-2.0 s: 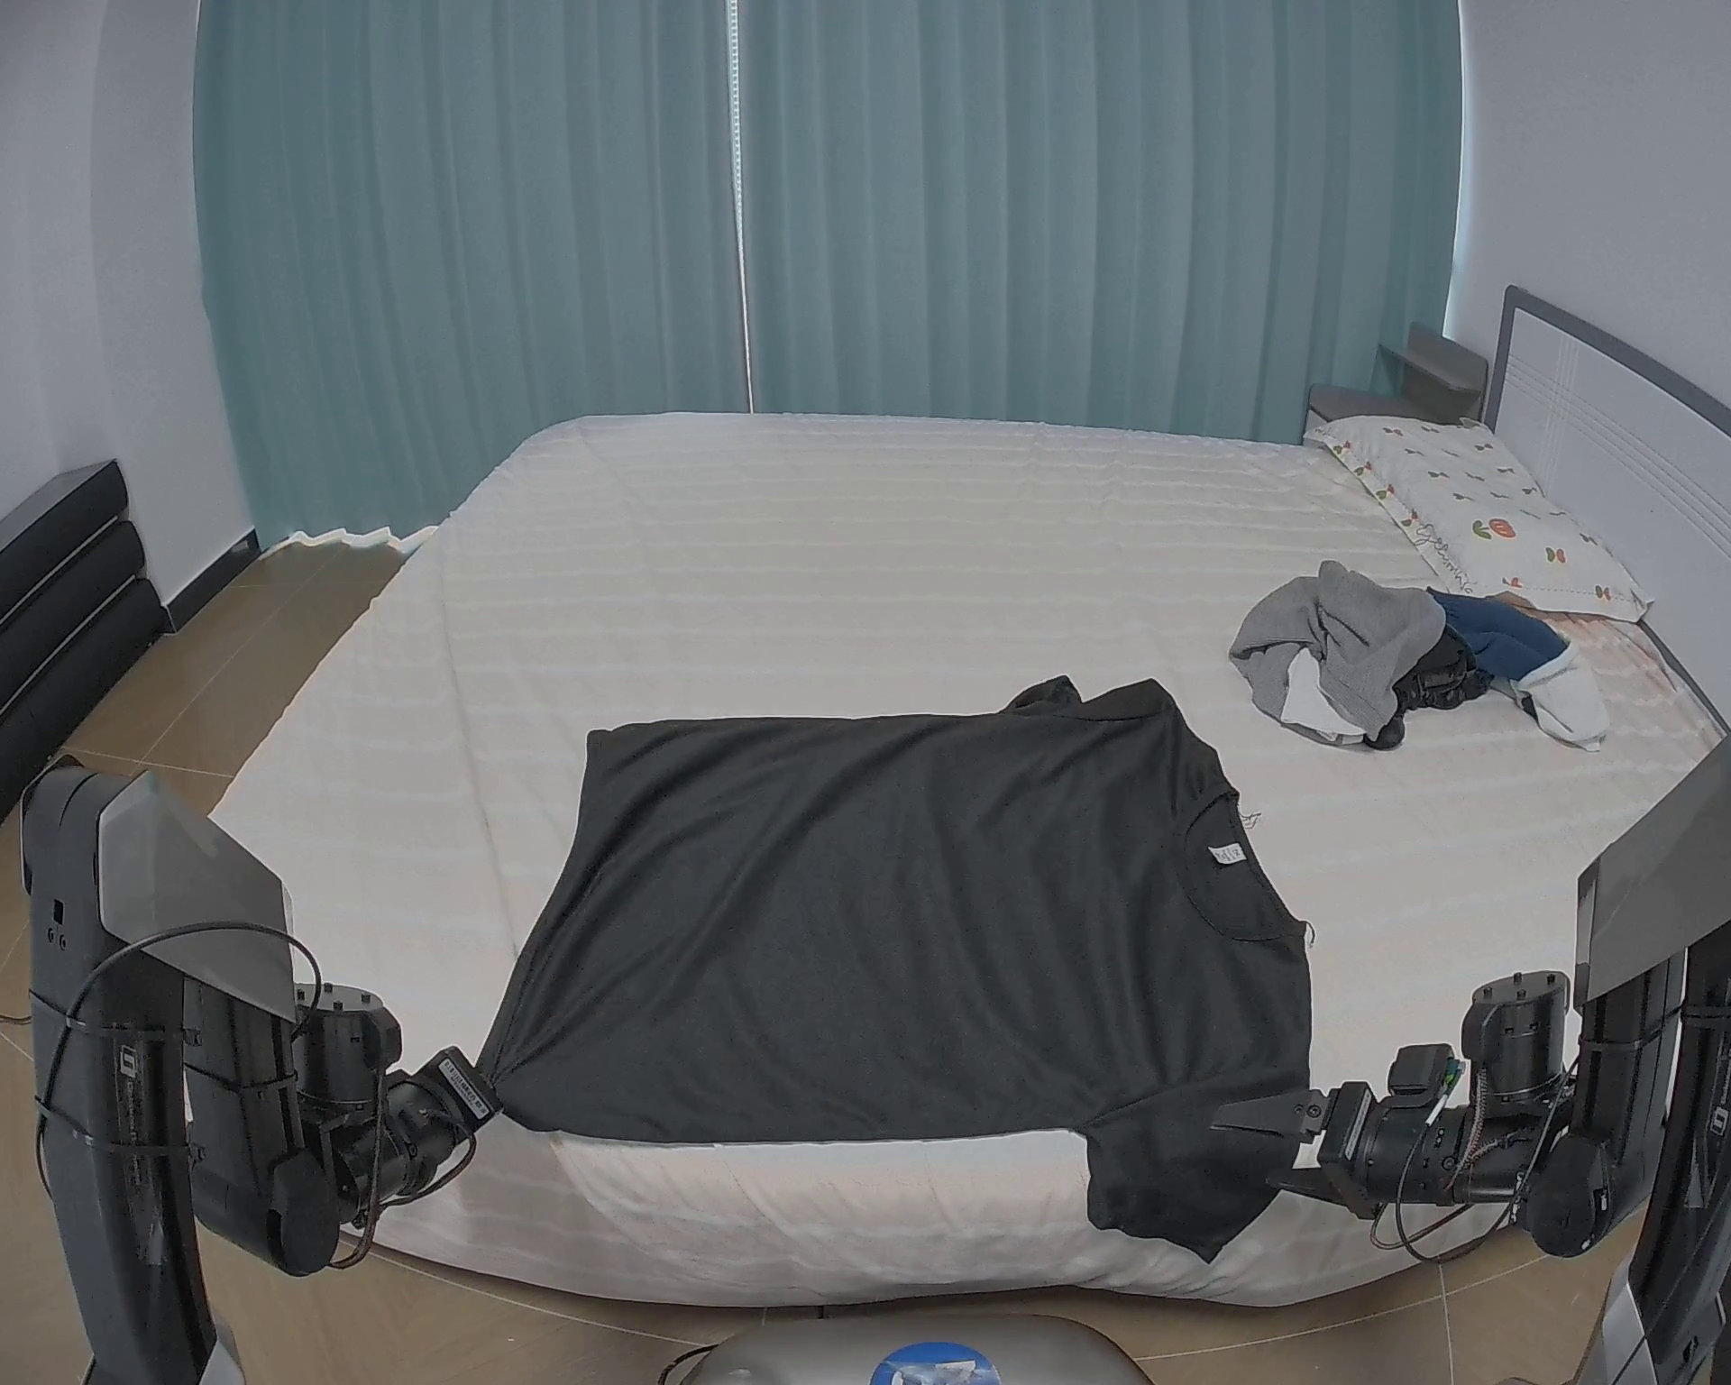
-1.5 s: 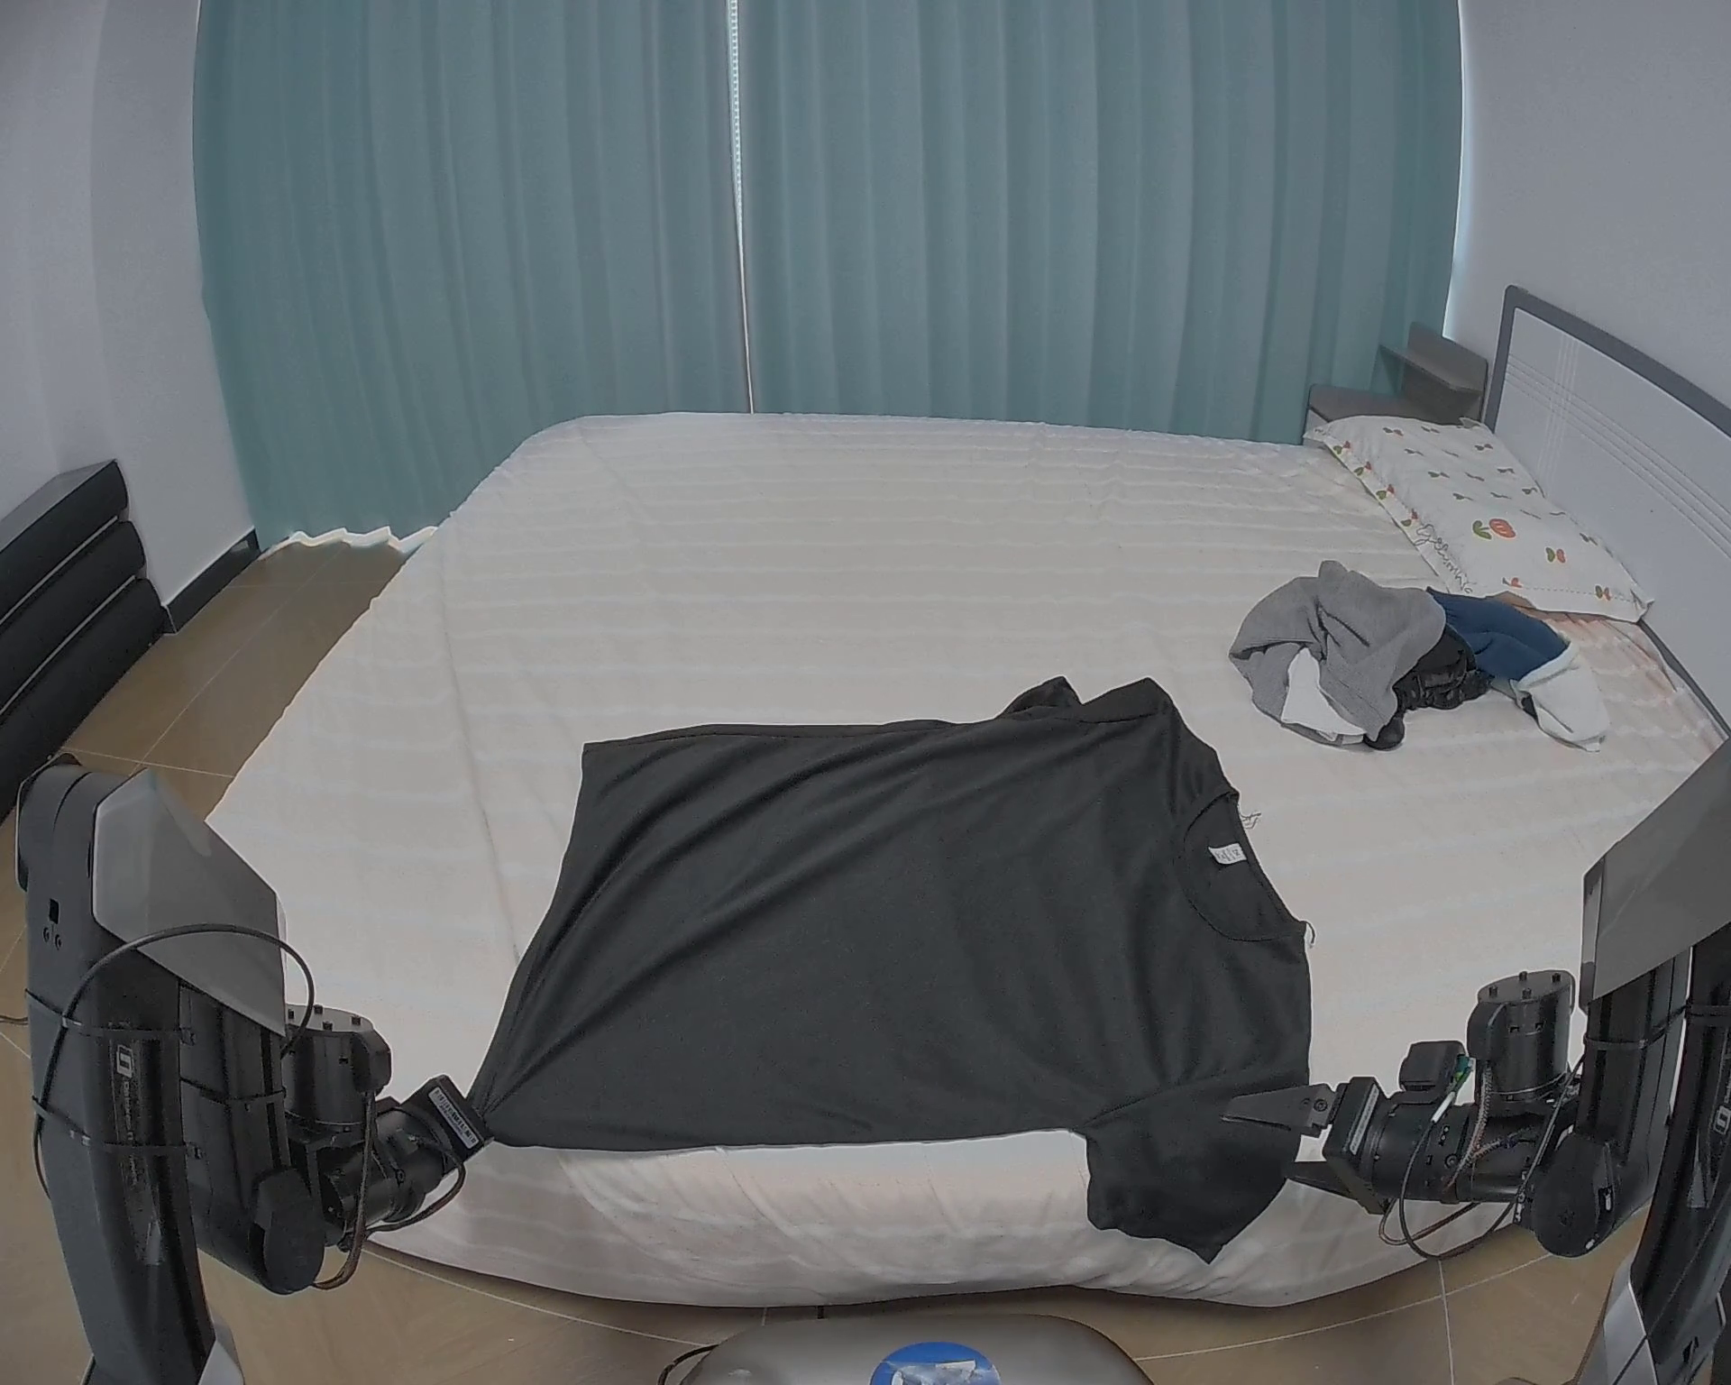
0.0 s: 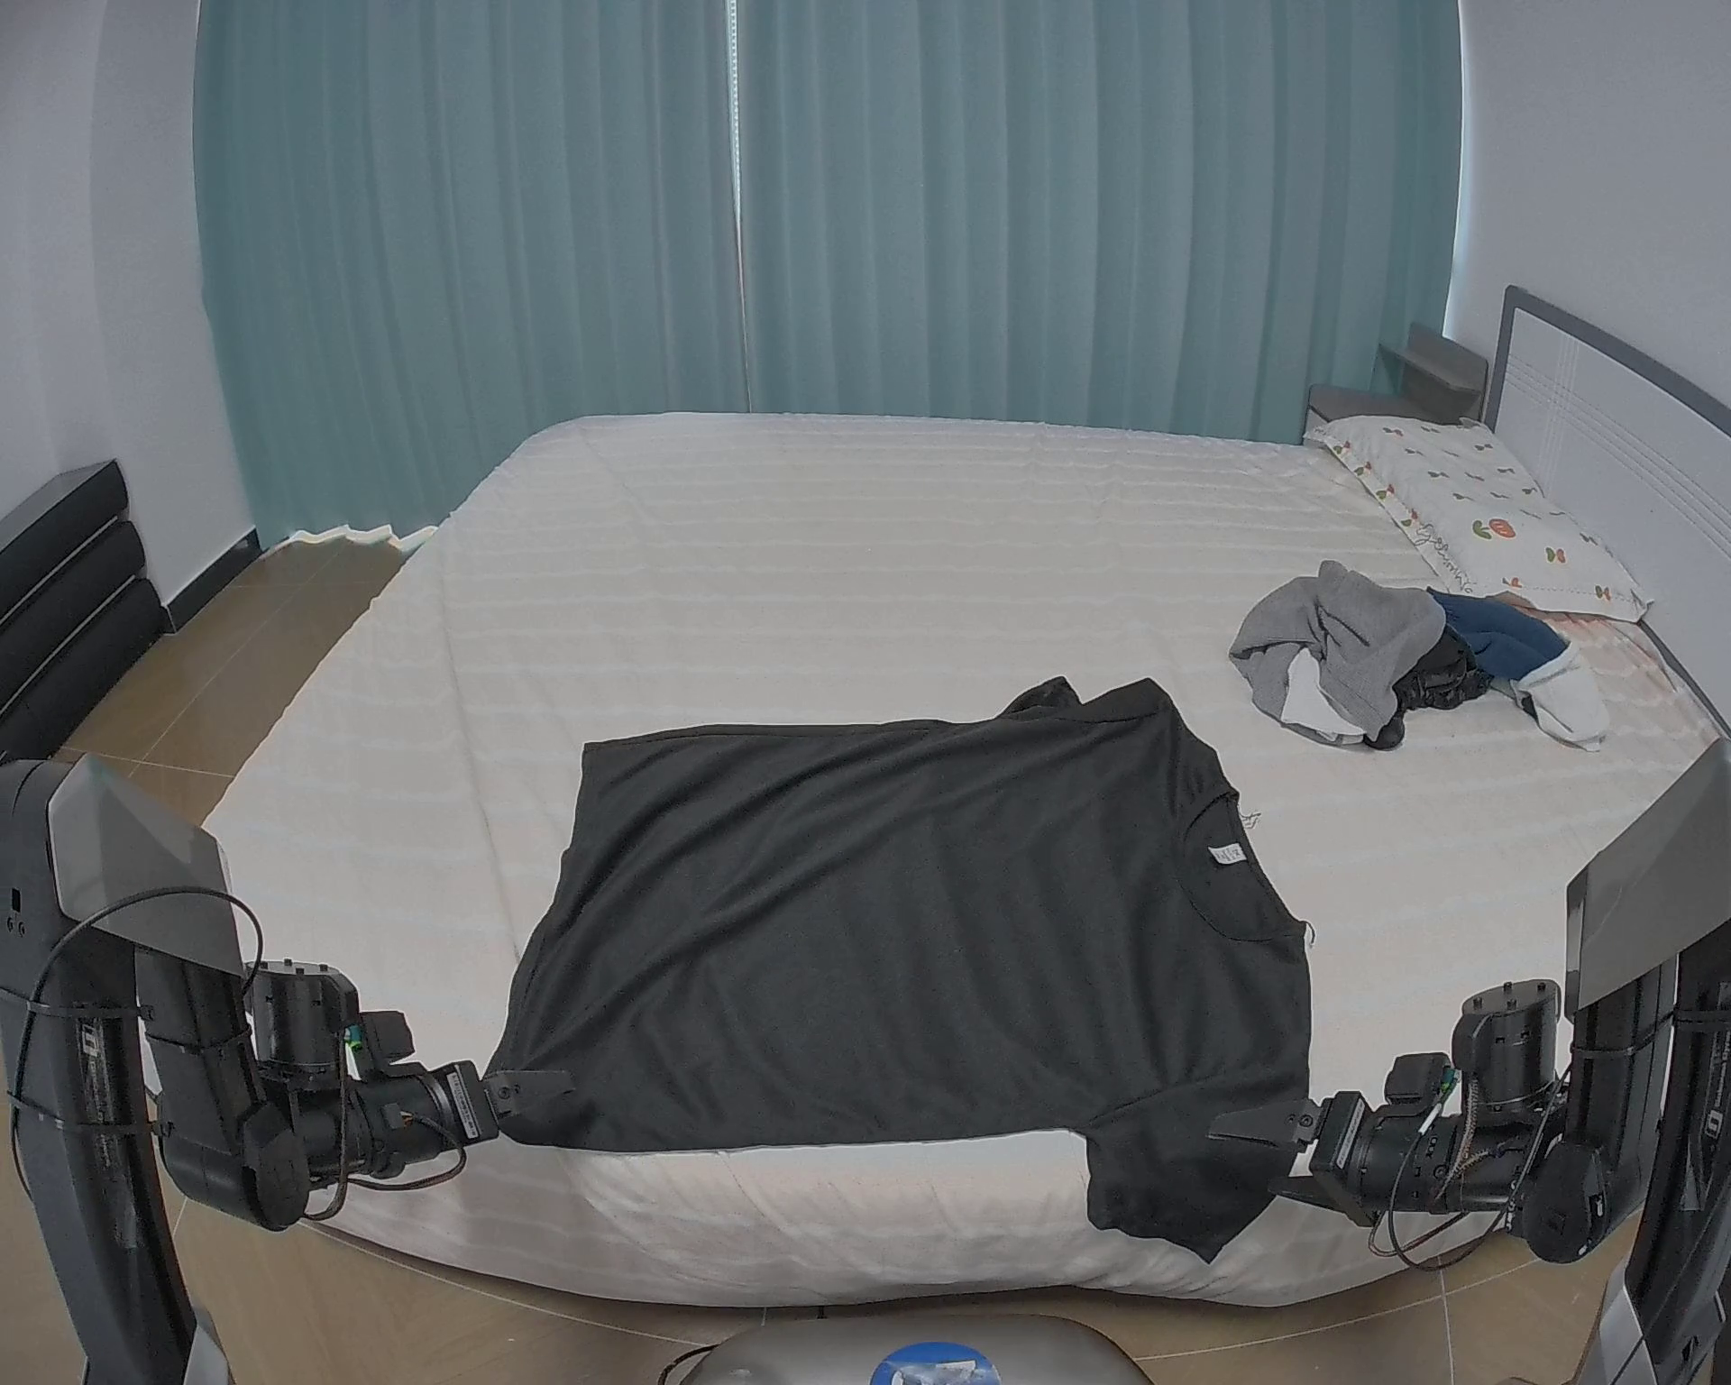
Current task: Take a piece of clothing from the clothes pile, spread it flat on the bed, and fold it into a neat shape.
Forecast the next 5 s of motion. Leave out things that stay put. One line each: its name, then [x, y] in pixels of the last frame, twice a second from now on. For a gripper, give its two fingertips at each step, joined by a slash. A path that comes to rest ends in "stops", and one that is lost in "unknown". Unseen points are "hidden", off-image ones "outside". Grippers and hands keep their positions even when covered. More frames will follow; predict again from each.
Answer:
robot's left gripper: [486, 1107]/[566, 1081] [514, 1110]/[537, 1103] [508, 1115]/[513, 1112] stops
robot's right gripper: [1219, 1115]/[1274, 1172] [1219, 1116]/[1275, 1172] [1237, 1103]/[1300, 1157] [1242, 1058]/[1306, 1115] [1240, 1018]/[1305, 1075] [1281, 993]/[1285, 997] [1263, 967]/[1270, 973] [1246, 1015]/[1305, 1058] [1228, 1075]/[1294, 1104] [1256, 1099]/[1270, 1105] [1288, 1121]/[1292, 1122]

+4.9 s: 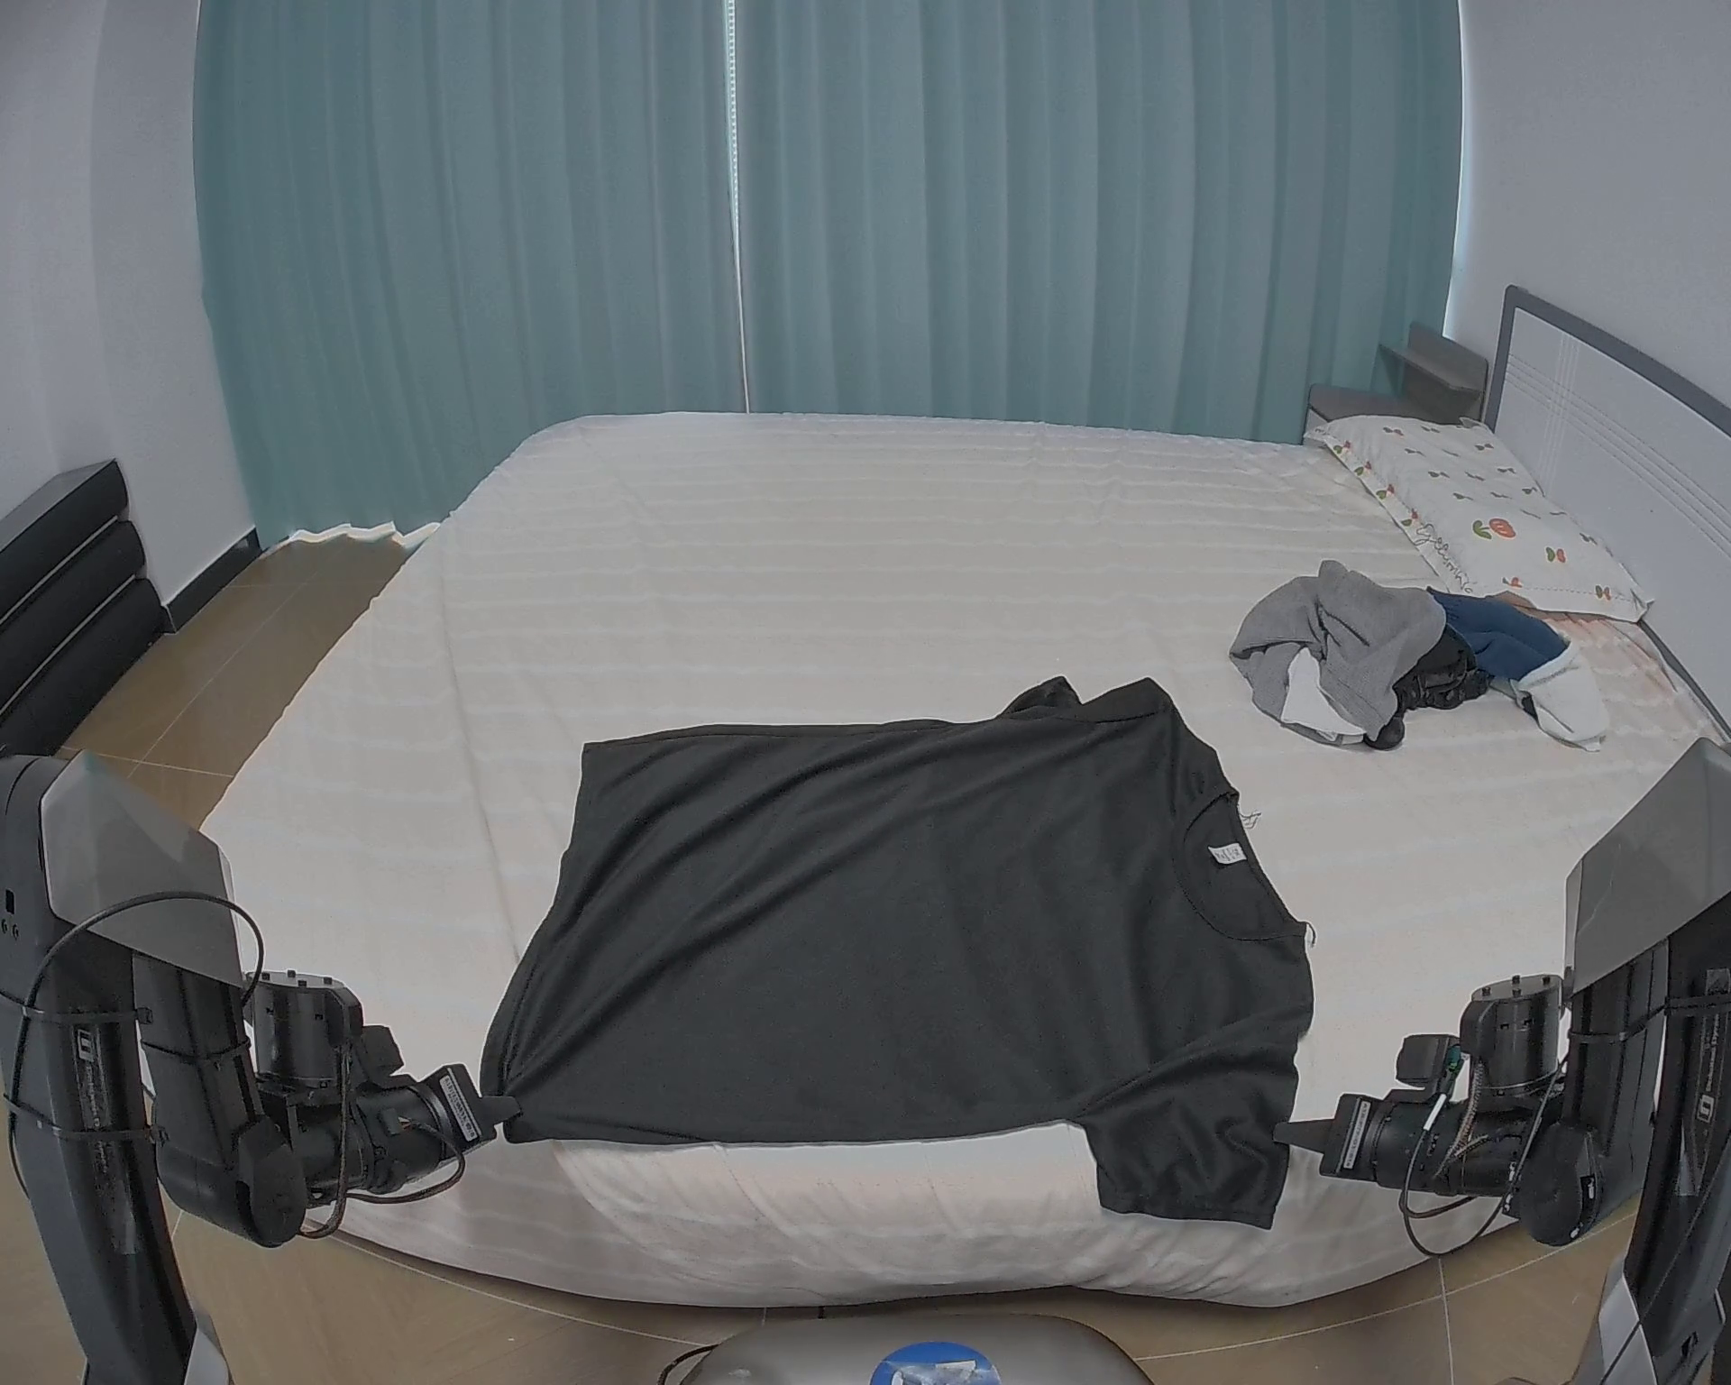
black T-shirt: [936, 941] [930, 955] [923, 968] [916, 988] [912, 1019] [914, 1049] [917, 1014] [917, 963] stops
robot's left gripper: [508, 1110]/[513, 1107] [480, 1089]/[486, 1087] [467, 1138]/[473, 1137] [464, 1170]/[470, 1171] [440, 1202]/[446, 1203] [426, 1225]/[432, 1227] [422, 1139]/[429, 1138] [429, 1020]/[434, 1017] [425, 1001]/[430, 998] [428, 1026]/[434, 1024] [465, 969]/[470, 966]
robot's right gripper: [1282, 1120]/[1286, 1121] [1302, 1148]/[1306, 1149] [1323, 1188]/[1328, 1188] [1342, 1208]/[1347, 1207] [1357, 1243]/[1361, 1241] [1375, 1277]/[1380, 1275] [1376, 1192]/[1381, 1191] [1353, 1018]/[1358, 1020] [1360, 976]/[1364, 978] [1358, 988]/[1362, 990] [1301, 949]/[1305, 951]

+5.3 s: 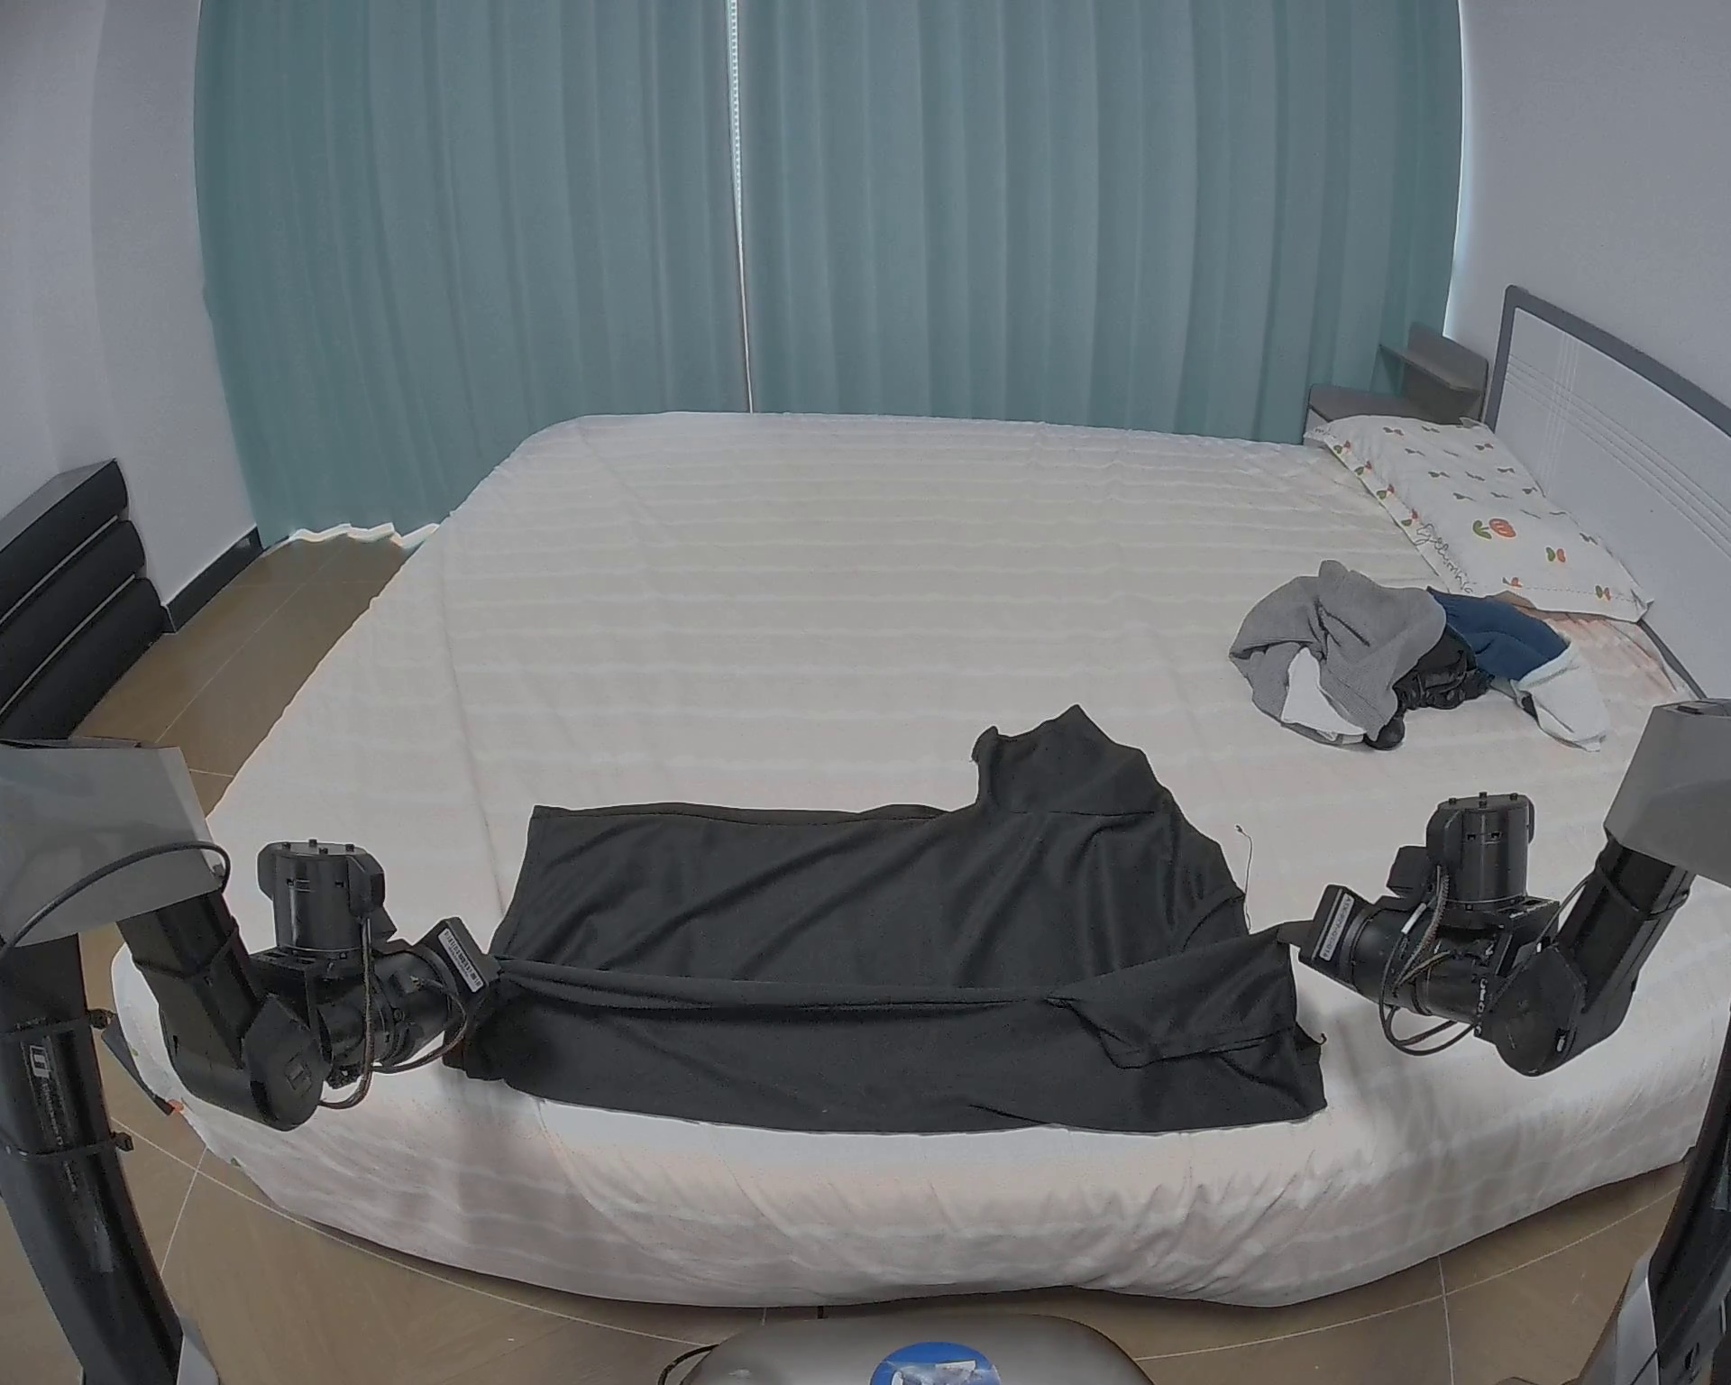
robot's left gripper: [488, 971]/[492, 967] [498, 972]/[503, 968] [502, 968]/[515, 955] [479, 997]/[542, 914] [464, 1001]/[506, 903] stops
robot's right gripper: [1289, 920]/[1293, 923] [1312, 908]/[1316, 911] [1284, 903]/[1288, 906] [1248, 859]/[1308, 929] [1175, 934]/[1231, 1019] [1161, 933]/[1219, 1016] [1197, 978]/[1201, 983] [1200, 987]/[1209, 999] [1202, 918]/[1257, 1004] [1202, 914]/[1256, 1000] [1203, 890]/[1255, 980]

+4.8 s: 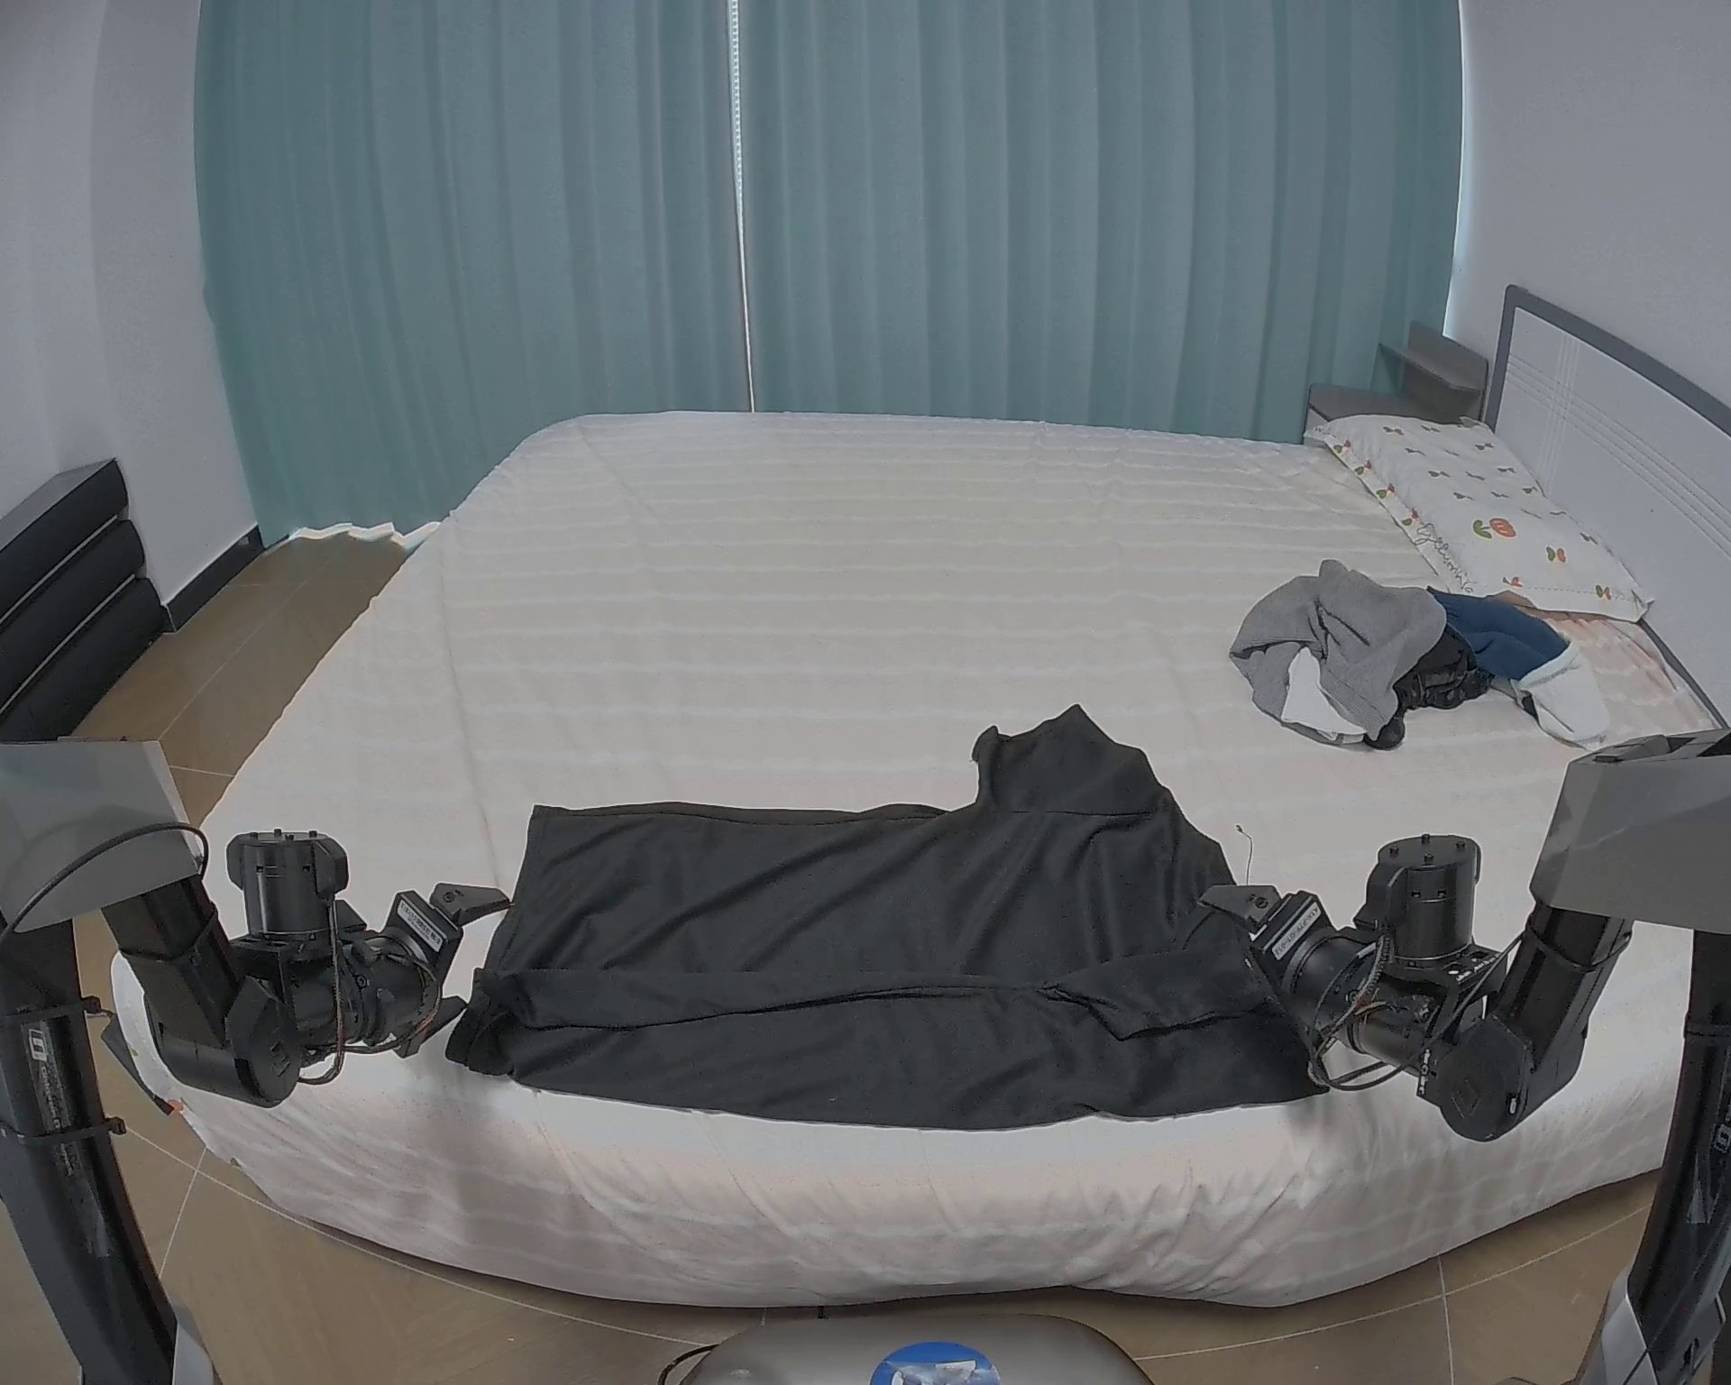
robot's right gripper: [1213, 886]/[1266, 976] [1174, 921]/[1228, 1009] [1158, 924]/[1211, 1011] [1154, 932]/[1209, 1019] [1179, 967]/[1191, 986] [1193, 974]/[1196, 979] [1180, 954]/[1203, 991] [1144, 922]/[1201, 1010] [1134, 927]/[1194, 1015] [1111, 929]/[1170, 1014] [1124, 923]/[1181, 1008]

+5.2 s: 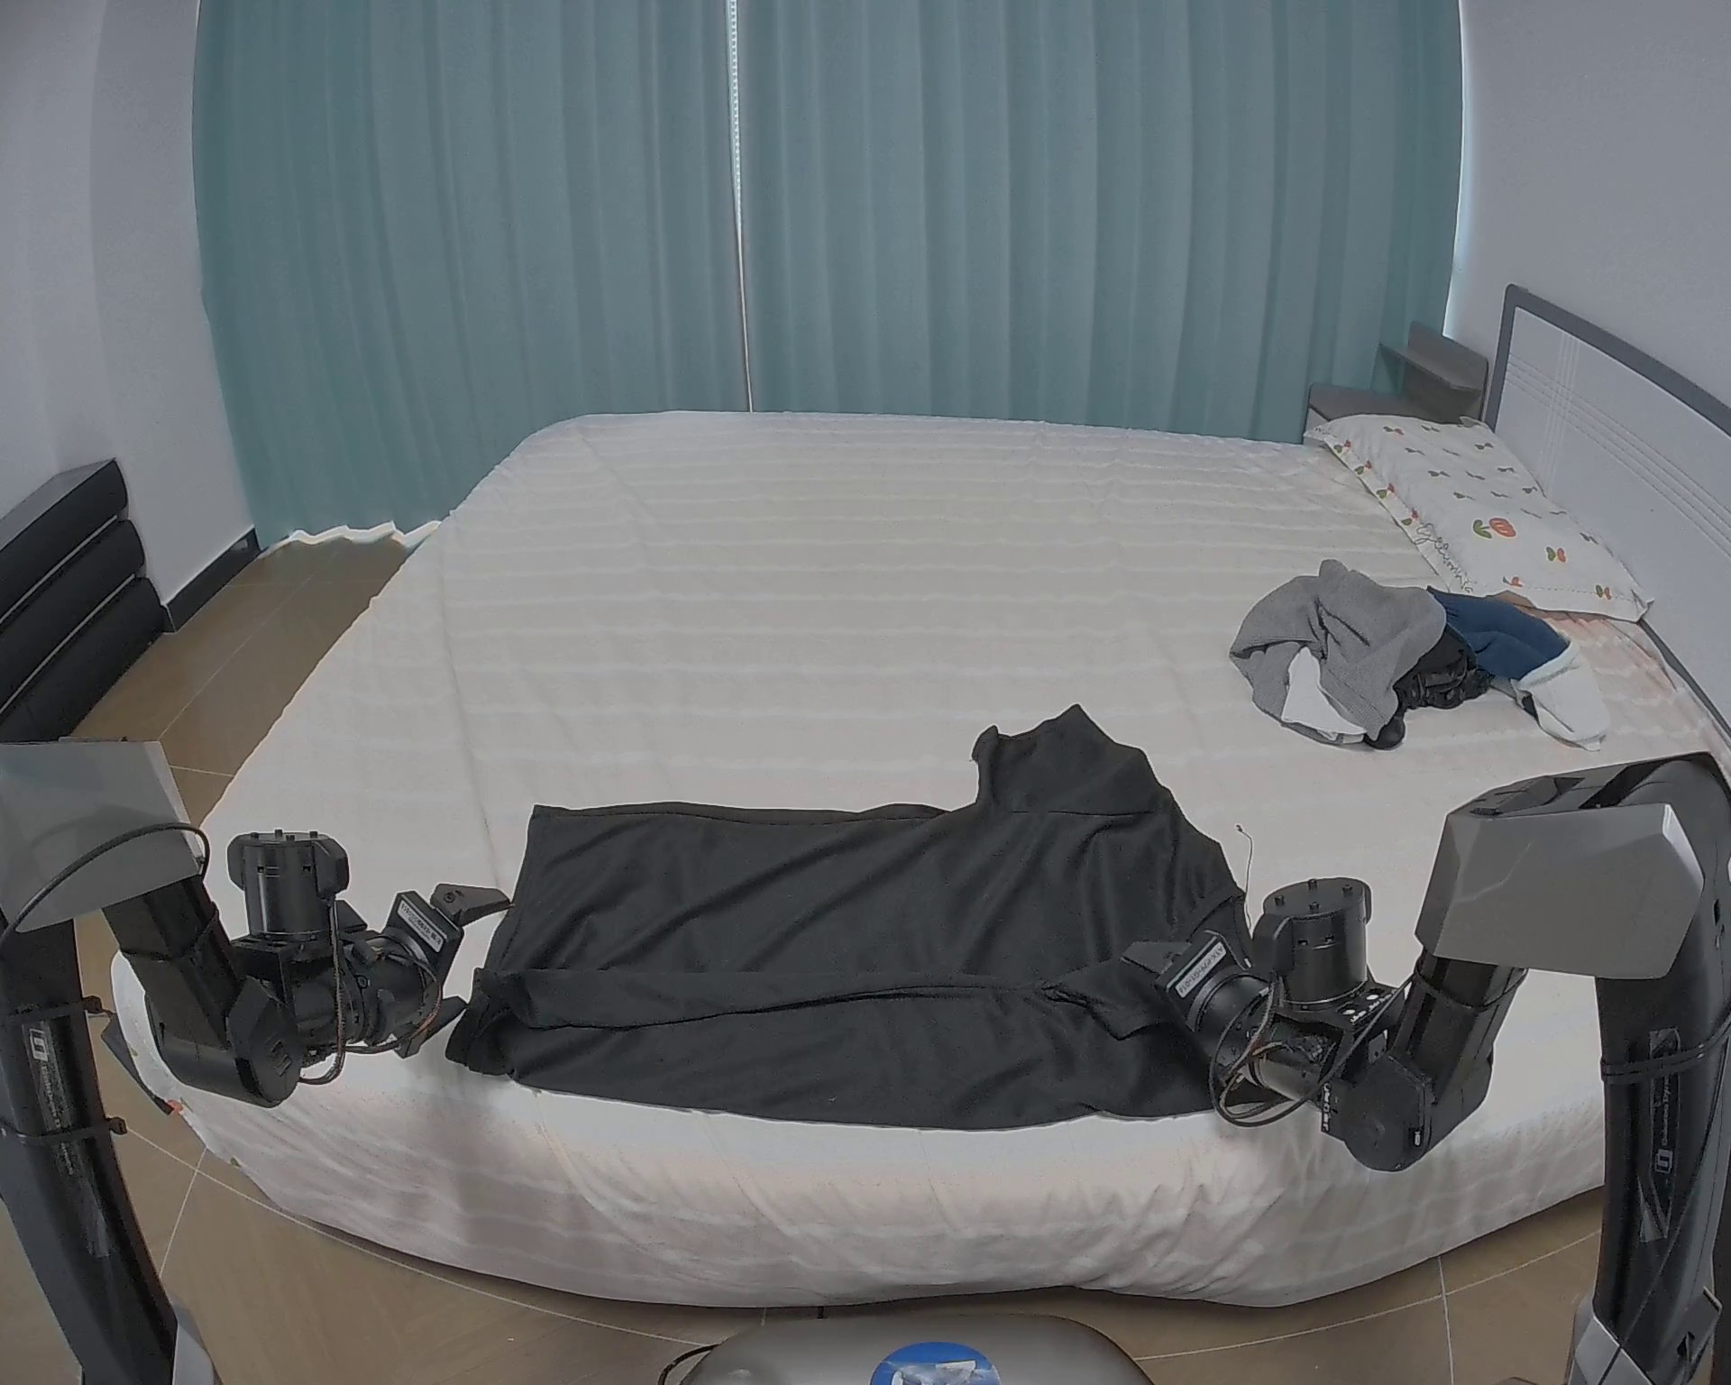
black T-shirt: [909, 949] [909, 949] [909, 949] [909, 949] [909, 949] [909, 949] [909, 949] [909, 949] [909, 950] [909, 952] [903, 998]
robot's left gripper: [461, 1001]/[503, 904] [461, 1001]/[503, 904] [461, 1001]/[503, 903] [461, 1001]/[503, 903] [461, 1001]/[503, 903] [461, 1001]/[503, 904] [461, 1001]/[503, 904] [461, 1001]/[503, 904] [461, 1000]/[503, 902] [455, 993]/[493, 892] [441, 979]/[477, 876]
robot's right gripper: [1138, 943]/[1172, 996] [1171, 956]/[1174, 961] [1183, 994]/[1187, 998] [1162, 1038]/[1196, 1064] [1184, 970]/[1259, 1040] [1220, 951]/[1288, 1025] [1231, 1000]/[1273, 1042] [1258, 1039]/[1262, 1043] [1245, 1004]/[1301, 1055] [1254, 910]/[1286, 1007] [1251, 920]/[1280, 1016]

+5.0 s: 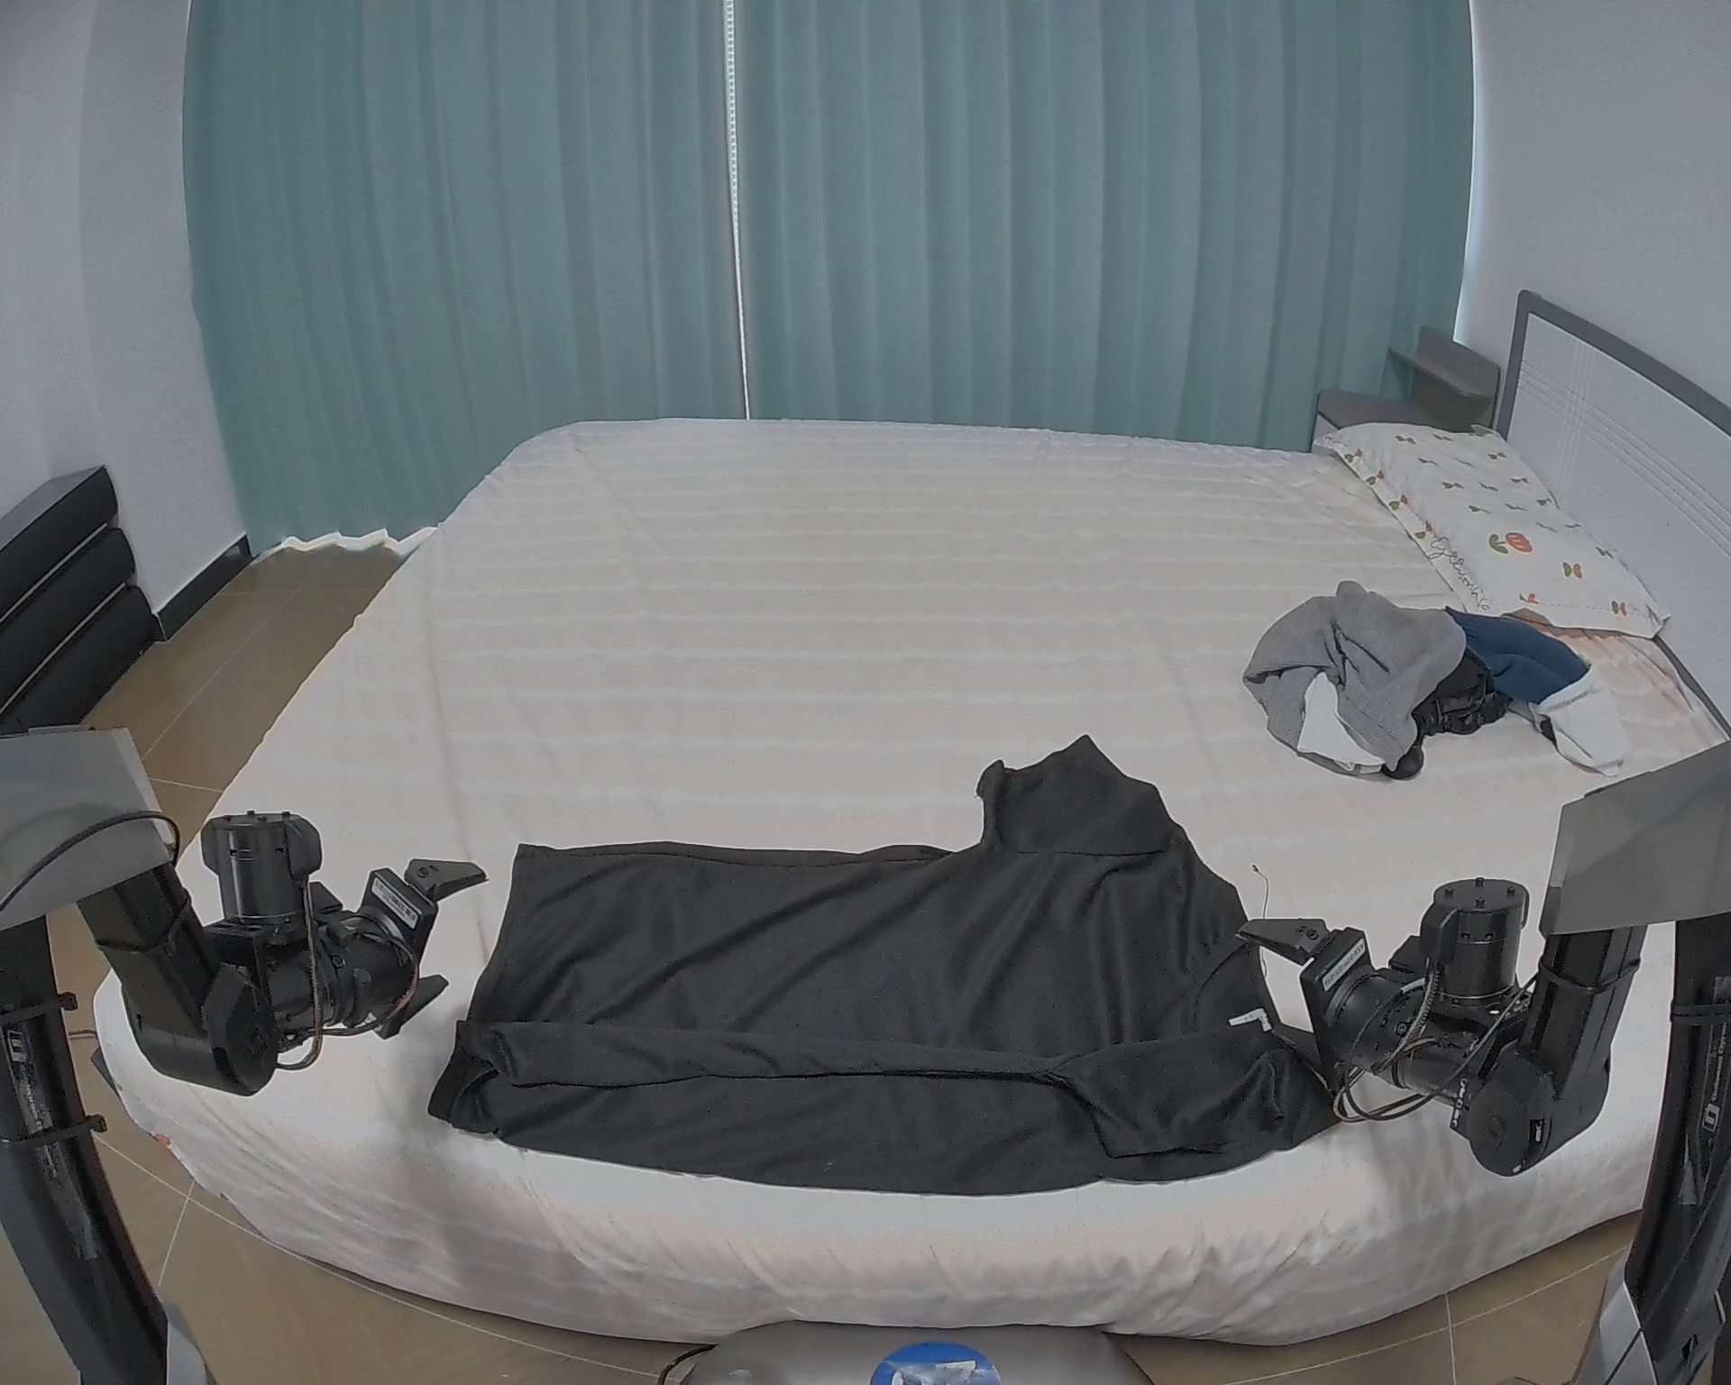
robot's left gripper: [441, 979]/[477, 876] [442, 1025]/[503, 948] [501, 1094]/[584, 1036] [539, 1089]/[625, 1029] [539, 1033]/[614, 957] [483, 946]/[523, 847] [453, 985]/[506, 895] [444, 992]/[511, 930] [464, 982]/[533, 924] [476, 979]/[523, 941] [471, 953]/[474, 949]

